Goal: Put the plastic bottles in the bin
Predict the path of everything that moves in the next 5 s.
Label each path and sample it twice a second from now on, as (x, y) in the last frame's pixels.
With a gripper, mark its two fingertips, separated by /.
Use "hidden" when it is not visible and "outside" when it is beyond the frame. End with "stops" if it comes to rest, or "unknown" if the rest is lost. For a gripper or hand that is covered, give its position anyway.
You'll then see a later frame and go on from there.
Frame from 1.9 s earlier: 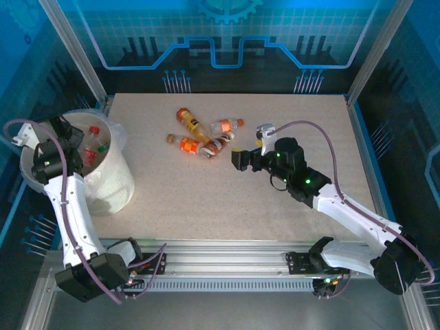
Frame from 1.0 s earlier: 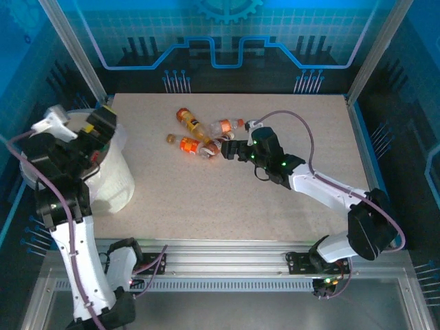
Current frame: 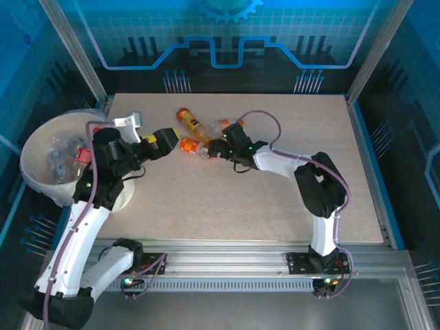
brown-label bottle: (217, 145) (217, 145) (223, 145) (233, 144) (230, 142) (218, 141) (210, 141) (183, 140) (125, 138) (78, 138) (77, 149)
robot's left gripper: (159, 136)/(177, 131) (156, 140)/(176, 135) (163, 140)/(181, 137) (183, 139)/(199, 138) (198, 140)/(215, 135) (213, 142)/(227, 136) (217, 140)/(225, 137) (197, 127)/(208, 126) (97, 104)/(114, 100) (44, 132)/(60, 122) (30, 171)/(53, 150)
robot's right gripper: (213, 149)/(235, 153) (205, 148)/(227, 152) (210, 153)/(228, 157) (227, 160)/(240, 161) (226, 160)/(237, 158) (213, 164)/(221, 158) (205, 164)/(217, 154) (215, 160)/(233, 145) (232, 156)/(254, 144) (235, 154)/(257, 143) (233, 148)/(255, 138)

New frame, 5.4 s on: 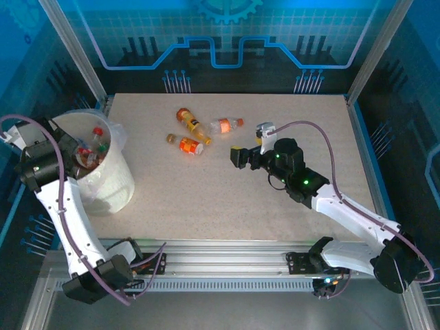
clear bottle with orange cap: (225, 126) (225, 126) (225, 126) (225, 126) (225, 126) (223, 128) (225, 137) (228, 148) (226, 153) (220, 155) (214, 155)
robot's left gripper: (31, 166)/(57, 142) (81, 131)/(103, 113) (161, 129)/(179, 121) (184, 143)/(204, 135) (177, 144)/(199, 135) (177, 146)/(199, 137) (180, 150)/(200, 142) (202, 142)/(218, 140) (208, 147)/(224, 144) (214, 142)/(224, 141) (212, 142)/(221, 141)
robot's right gripper: (233, 147)/(256, 139) (237, 146)/(259, 145) (240, 135)/(262, 129) (228, 132)/(238, 115) (226, 136)/(231, 117) (217, 133)/(220, 119) (230, 141)/(236, 130) (230, 147)/(239, 140) (214, 158)/(221, 149) (209, 160)/(217, 151) (207, 163)/(219, 147)

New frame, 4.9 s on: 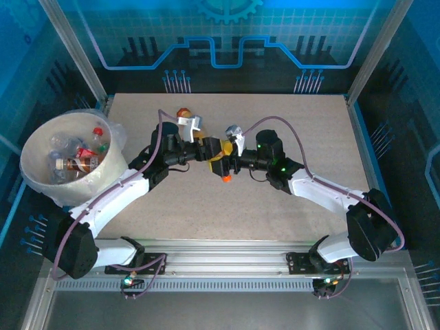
clear bottle with orange cap: (217, 156) (208, 152) (171, 134) (145, 122) hidden hidden hidden (40, 153) stops
robot's left gripper: (215, 143)/(223, 143) (201, 139)/(212, 138) (170, 129)/(183, 127) (99, 101)/(121, 97) (28, 120)/(49, 111) (14, 150)/(32, 139) (23, 148)/(50, 130) (40, 145)/(57, 132) (50, 145)/(66, 131) (124, 118)/(145, 109) (173, 133)/(196, 122)
robot's right gripper: (208, 161)/(217, 148) (222, 156)/(239, 142) (265, 145)/(288, 145) (270, 146)/(291, 150) (267, 139)/(289, 143) (261, 133)/(283, 135) (261, 134)/(283, 137) (261, 135)/(283, 138) (263, 136)/(285, 139) (264, 140)/(286, 142) (260, 146)/(282, 147)

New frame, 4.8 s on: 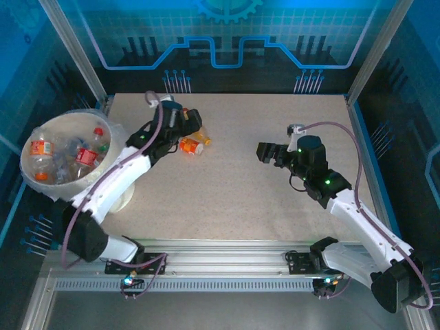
orange-label bottle with gold cap: (186, 144) (186, 144) (184, 147) (183, 148) (181, 142) (179, 126) (110, 98) (86, 118) (81, 128) (83, 130) (81, 132)
robot's left gripper: (169, 125)/(193, 116) (174, 146)/(192, 133) (176, 154)/(188, 142) (178, 155)/(188, 147) (180, 149)/(191, 143) (177, 132)/(188, 127) (108, 111)/(124, 104) (73, 129)/(84, 116) (70, 137)/(84, 115) (79, 131)/(96, 109) (102, 127)/(119, 109)
robot's right gripper: (261, 144)/(283, 146) (260, 149)/(282, 150) (261, 152)/(284, 152) (262, 153)/(285, 152) (257, 155)/(280, 153) (251, 151)/(274, 149) (244, 145)/(267, 143) (241, 144)/(263, 141) (241, 144)/(263, 141) (233, 142)/(255, 140) (229, 141)/(250, 139)

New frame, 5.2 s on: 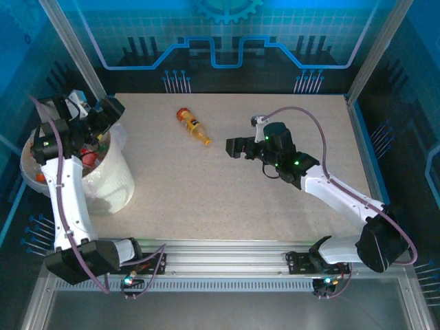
yellow juice bottle: (193, 126) (193, 126) (193, 126) (193, 126) (194, 127) (199, 134) (207, 137) (201, 136) (193, 137) (178, 133) (128, 118)
robot's left gripper: (104, 126)/(121, 107) (98, 126)/(114, 107) (113, 120)/(131, 107) (154, 134)/(167, 126) (163, 142)/(175, 134) (169, 140)/(182, 131) (188, 147)/(204, 137) (197, 136)/(209, 126) (200, 132)/(207, 127) (178, 121)/(189, 119) (119, 100)/(138, 99)
robot's right gripper: (229, 142)/(250, 139) (228, 144)/(250, 139) (199, 142)/(219, 133) (189, 136)/(210, 132) (193, 137)/(207, 134) (201, 148)/(212, 146) (212, 156)/(223, 154) (204, 159)/(212, 158) (203, 161)/(216, 156) (222, 155)/(244, 144) (235, 148)/(259, 141)

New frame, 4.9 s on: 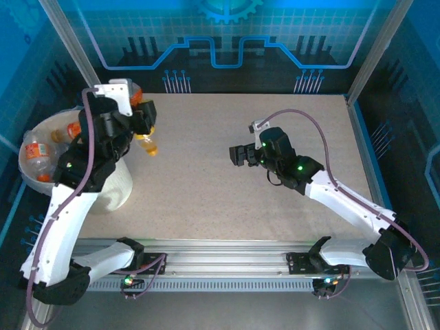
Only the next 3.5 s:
yellow juice bottle: (140, 120) (80, 113) (78, 127) (76, 141) stops
robot's left gripper: (132, 103)/(149, 102) (66, 101)/(86, 99) (58, 122)/(80, 119) (52, 134)/(77, 130) (41, 122)/(75, 107) (136, 110)/(155, 108) (151, 151)/(173, 148) (148, 158)/(171, 158)
robot's right gripper: (235, 148)/(259, 141) (235, 147)/(259, 140) (235, 146)/(260, 140) (237, 145)/(261, 140) (238, 145)/(263, 139) (274, 142)/(301, 141) (298, 162)/(323, 164) (287, 158)/(309, 156)

